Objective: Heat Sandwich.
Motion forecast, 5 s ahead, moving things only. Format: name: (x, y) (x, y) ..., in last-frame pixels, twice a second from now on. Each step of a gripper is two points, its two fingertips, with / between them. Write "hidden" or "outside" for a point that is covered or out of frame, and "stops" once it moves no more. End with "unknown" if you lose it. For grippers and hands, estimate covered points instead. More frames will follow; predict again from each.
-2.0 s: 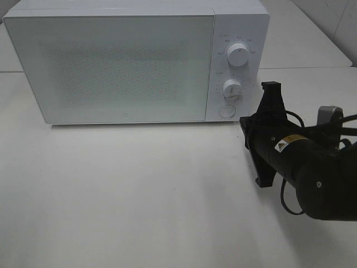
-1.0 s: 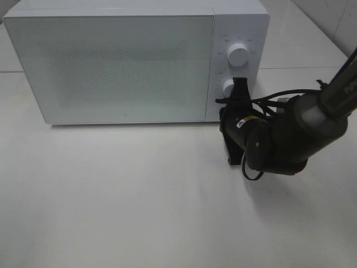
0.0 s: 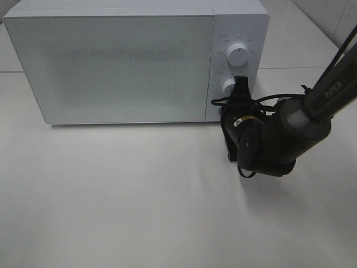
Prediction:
white microwave door: (118, 69) (105, 98) (81, 115) (61, 128) stops
right gripper: (225, 109)/(225, 113) (225, 109)/(225, 112) (224, 109)/(224, 113) (224, 110)/(224, 114) (225, 114)/(225, 118) (224, 121)/(224, 125) (215, 147)/(217, 150) (225, 157)/(229, 159) (237, 153)/(240, 159) (235, 124)/(253, 164) (230, 105)/(258, 166)

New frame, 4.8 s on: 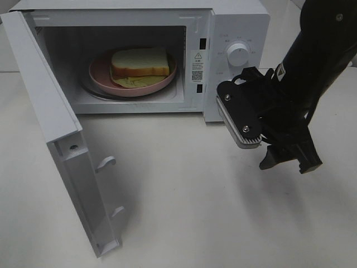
pink plate: (133, 74) (133, 74) (133, 74) (133, 74) (133, 74) (133, 74) (133, 74) (135, 74) (137, 76) (135, 85) (134, 92)
sandwich: (140, 67) (140, 67) (140, 67) (140, 67) (140, 67) (140, 67) (140, 67) (141, 68) (144, 70) (142, 79) (141, 86)
right gripper: (233, 107)/(261, 167) (226, 102)/(254, 165) (189, 76)/(214, 135) (162, 73)/(181, 123) (152, 74)/(166, 122) (141, 75)/(151, 120) (138, 83)/(143, 111) (139, 92)/(141, 99) (143, 95)/(145, 101) (152, 102)/(154, 108) (157, 107)/(160, 113)

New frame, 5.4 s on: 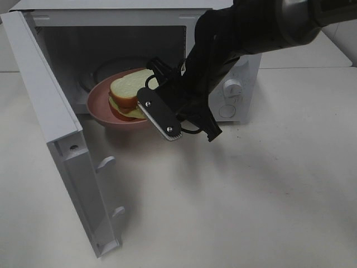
pink plate: (134, 98) (144, 100) (163, 104) (198, 119) (237, 133) (282, 146) (331, 135) hidden hidden hidden hidden
sandwich: (142, 93) (152, 94) (172, 97) (208, 110) (248, 125) (294, 139) (339, 130) hidden hidden hidden hidden
right gripper: (162, 114)/(165, 120) (174, 120)/(177, 126) (195, 130)/(197, 136) (231, 150)/(237, 160) (269, 171)/(277, 183) (310, 187)/(318, 200) (343, 175)/(346, 187) outside outside (356, 144)/(356, 150) (356, 141)/(356, 147)

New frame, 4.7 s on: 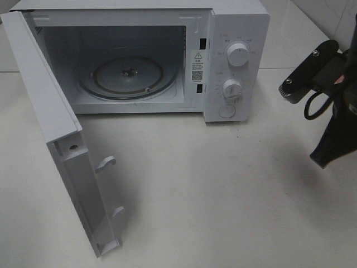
right gripper: (356, 144)/(356, 150) (356, 139)/(356, 145) (356, 148)/(356, 154) (356, 159)/(356, 165) (355, 167)/(351, 173) (352, 170)/(347, 176) (350, 171)/(345, 177) (354, 164)/(336, 186) (356, 157)/(333, 191) (356, 152)/(339, 184) (356, 144)/(348, 174)

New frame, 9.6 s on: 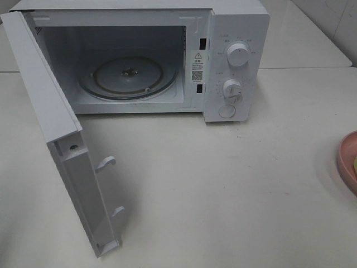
white microwave door: (61, 128) (61, 128) (61, 128) (61, 128) (76, 119) (107, 91) (118, 71) stops
left gripper: outside outside outside outside (23, 92)/(24, 95) (75, 74)/(77, 78) (114, 58)/(117, 61) (149, 51)/(152, 55) (179, 47)/(182, 50) (189, 50)/(191, 52) (191, 51)/(194, 54)

